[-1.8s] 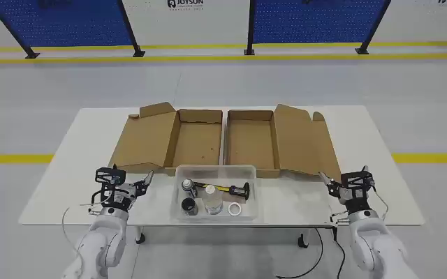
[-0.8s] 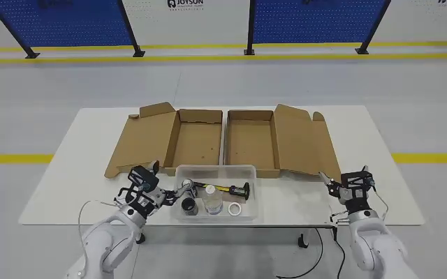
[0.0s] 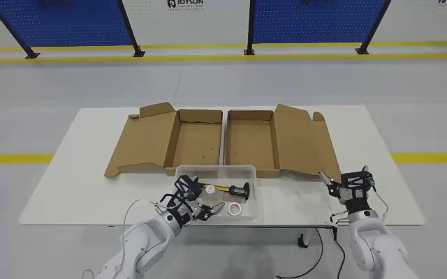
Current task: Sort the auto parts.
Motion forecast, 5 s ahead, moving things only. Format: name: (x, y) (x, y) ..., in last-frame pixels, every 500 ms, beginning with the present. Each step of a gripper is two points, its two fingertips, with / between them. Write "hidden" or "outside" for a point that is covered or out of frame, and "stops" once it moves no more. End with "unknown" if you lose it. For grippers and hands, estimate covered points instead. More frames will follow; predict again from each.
clear plastic water bottle: (212, 200) (212, 200) (216, 199) (222, 198) (235, 194) stops
robot's left gripper: (195, 177)/(225, 207) (201, 180)/(229, 210) (204, 183)/(231, 211) (215, 187)/(227, 200) (218, 181)/(227, 190) (204, 170)/(233, 200) (217, 168)/(245, 198) (227, 176)/(252, 204) (227, 179)/(251, 203) (227, 180)/(250, 203) (231, 184)/(246, 199)

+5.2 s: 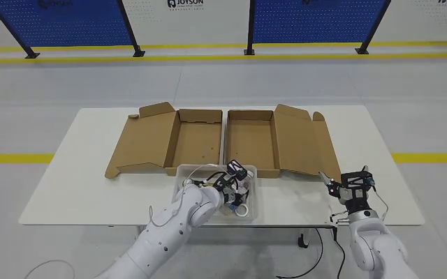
clear plastic water bottle: (236, 194) (240, 191) (243, 185) (246, 185) (235, 166) (223, 149) (215, 136) (206, 129) (203, 134) (207, 138) (208, 141)
robot's left gripper: (231, 183)/(246, 198) (234, 179)/(249, 194) (237, 174)/(252, 190) (243, 172)/(257, 192) (233, 158)/(249, 175) (212, 138)/(231, 150) (207, 132)/(226, 142) (198, 119)/(217, 125) (194, 129)/(212, 133) (199, 133)/(216, 138) (198, 134)/(219, 140)

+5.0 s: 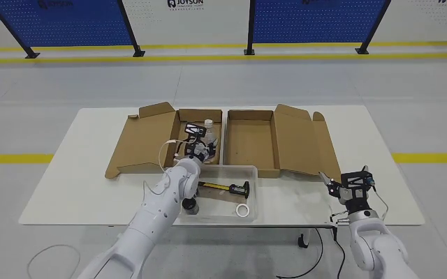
robot's left gripper: (198, 134)/(219, 140) (189, 129)/(222, 138) (178, 123)/(215, 134) (187, 148)/(220, 170) (189, 168)/(216, 197) (189, 168)/(216, 197) (189, 168)/(216, 197) (188, 164)/(215, 193) (190, 167)/(213, 194) (186, 167)/(209, 193) (189, 169)/(209, 193)

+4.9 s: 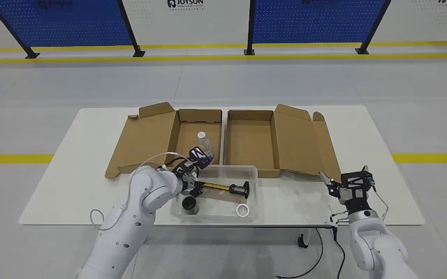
small spray can with white top: (191, 188) (191, 188) (191, 188) (191, 188) (191, 188) (192, 189) (193, 189) (197, 188) (203, 194) (200, 187) (193, 165)
robot's left gripper: (188, 169)/(209, 193) (193, 172)/(212, 195) (190, 170)/(209, 197) (187, 175)/(204, 201) (192, 180)/(202, 196) (191, 182)/(200, 195) (193, 181)/(201, 193) (197, 177)/(205, 190) (202, 187)/(210, 203) (196, 174)/(205, 189) (185, 152)/(197, 164)

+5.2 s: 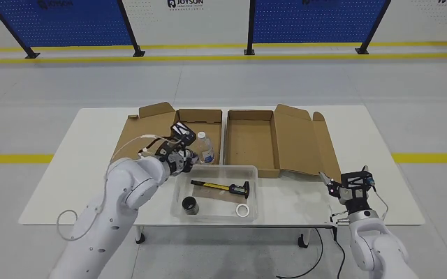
small spray can with white top: (190, 156) (182, 153) (182, 149) (183, 150) (184, 152) (183, 156) (182, 158) hidden hidden hidden (182, 159)
robot's left gripper: (184, 147)/(197, 159) (178, 144)/(191, 154) (178, 142)/(190, 151) (178, 142)/(191, 150) (178, 146)/(190, 154) (173, 145)/(195, 159) (167, 136)/(197, 158) (180, 149)/(205, 184) (198, 178)/(208, 202) (195, 183)/(203, 200) (188, 185)/(194, 201)

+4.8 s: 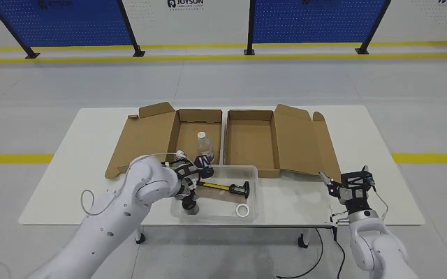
small jar with black lid: (191, 206) (191, 206) (191, 206) (192, 206) (199, 203) (213, 197) (222, 190) (216, 178) (199, 160) (190, 149) (192, 152)
robot's left gripper: (190, 183)/(197, 200) (187, 188)/(193, 204) (187, 191)/(192, 203) (191, 195)/(194, 205) (197, 198)/(197, 199) (213, 191)/(213, 192) (221, 189)/(221, 190) (206, 161)/(207, 162) (187, 144)/(188, 144) (186, 146)/(187, 146) (190, 148)/(191, 148)

